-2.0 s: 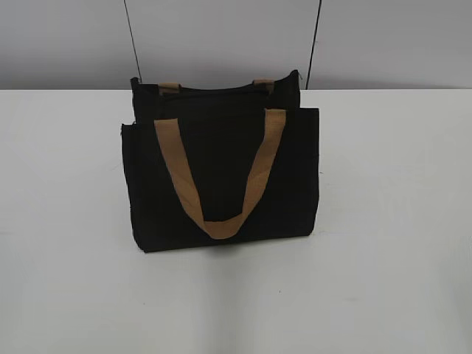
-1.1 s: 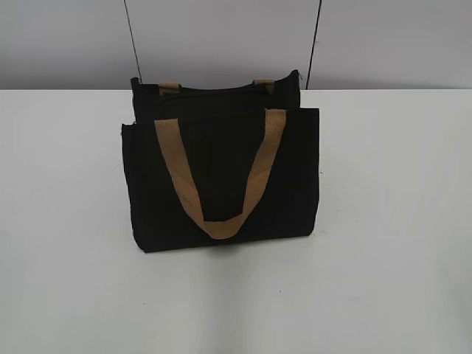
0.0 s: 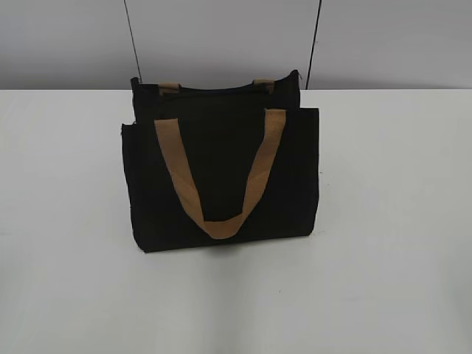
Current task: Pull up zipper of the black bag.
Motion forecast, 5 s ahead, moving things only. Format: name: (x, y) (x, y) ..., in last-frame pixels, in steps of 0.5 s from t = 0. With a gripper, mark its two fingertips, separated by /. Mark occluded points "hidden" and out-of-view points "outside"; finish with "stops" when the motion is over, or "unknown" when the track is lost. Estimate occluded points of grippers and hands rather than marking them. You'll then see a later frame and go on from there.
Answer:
robot's left gripper: outside outside outside outside (43, 110)/(72, 123) (98, 134)/(119, 150) (127, 153)/(144, 171) (137, 151)/(152, 169) (140, 153)/(148, 162) (144, 169)/(150, 177) (148, 163)/(155, 171)

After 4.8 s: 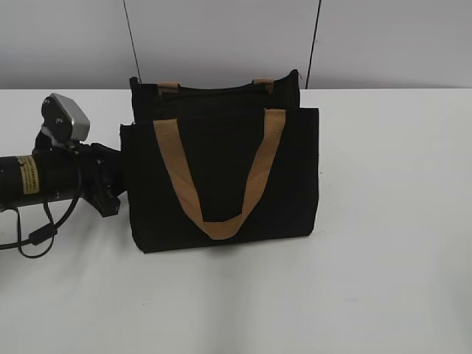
black tote bag with brown handles: (221, 164) (221, 164) (221, 164) (218, 164) (209, 164) stops
robot's left gripper: (147, 162)/(153, 170) (150, 166)/(153, 169) (140, 148)/(140, 148) (96, 55)/(96, 55) (87, 31)/(87, 31) (89, 29)/(89, 29) (92, 26)/(92, 26) (92, 26)/(92, 26) (94, 26)/(94, 26) stops
robot's right gripper: outside outside outside outside outside outside outside outside (441, 53)/outside (267, 27)/(293, 13) (162, 77)/(182, 58)

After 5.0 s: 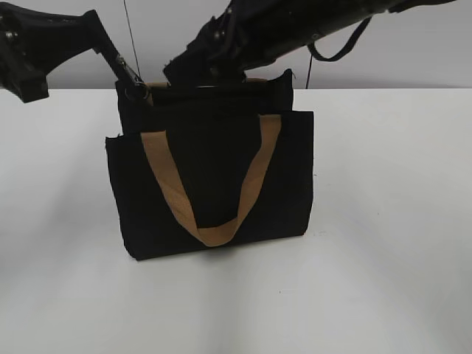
black tote bag with brown handles: (210, 166) (211, 166) (211, 165) (209, 166) (209, 166) (208, 165) (208, 165) (208, 165) (208, 165) (213, 165) (222, 163)
robot's right gripper: (166, 75)/(186, 56) (137, 94)/(154, 73) (140, 90)/(152, 75) (142, 92)/(151, 77) (147, 96)/(156, 82) (135, 96)/(145, 83) (135, 98)/(142, 88) (136, 97)/(141, 90) (140, 96)/(140, 96) (166, 91)/(166, 91) (220, 93)/(220, 93)

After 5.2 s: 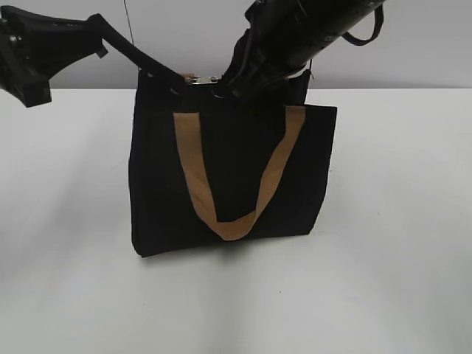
black tote bag with brown handles: (228, 161) (224, 164) (223, 164) (214, 169) stops
robot's left gripper: (97, 31)/(97, 31) (94, 25)/(94, 25) (93, 26)/(93, 26) (91, 27)/(91, 27) (57, 21)/(87, 36) outside/(34, 81) outside/(4, 138) (1, 147)/(36, 142) outside/(27, 119) outside outside
robot's right gripper: (232, 92)/(232, 92) (276, 98)/(276, 98) (308, 91)/(308, 91) (261, 85)/(278, 78) (252, 87)/(282, 75) (253, 87)/(283, 75) (284, 81)/(316, 74) (381, 81)/(418, 79) (465, 104)/outside outside outside

